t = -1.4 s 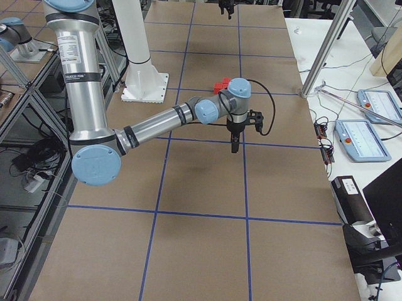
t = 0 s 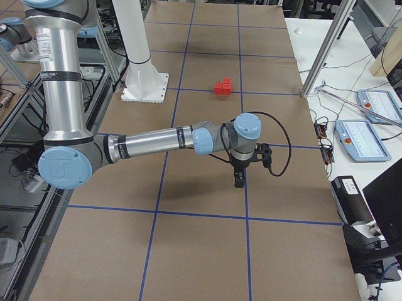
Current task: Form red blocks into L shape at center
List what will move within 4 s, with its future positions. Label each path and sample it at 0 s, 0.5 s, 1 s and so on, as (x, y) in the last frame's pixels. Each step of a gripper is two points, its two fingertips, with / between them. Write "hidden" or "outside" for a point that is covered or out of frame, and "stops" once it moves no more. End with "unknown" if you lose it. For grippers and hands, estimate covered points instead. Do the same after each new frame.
robot's right gripper: (235, 166)/(237, 185) (236, 168)/(238, 187) (237, 169)/(238, 188) (235, 174)/(236, 193) (236, 178)/(237, 198) stops

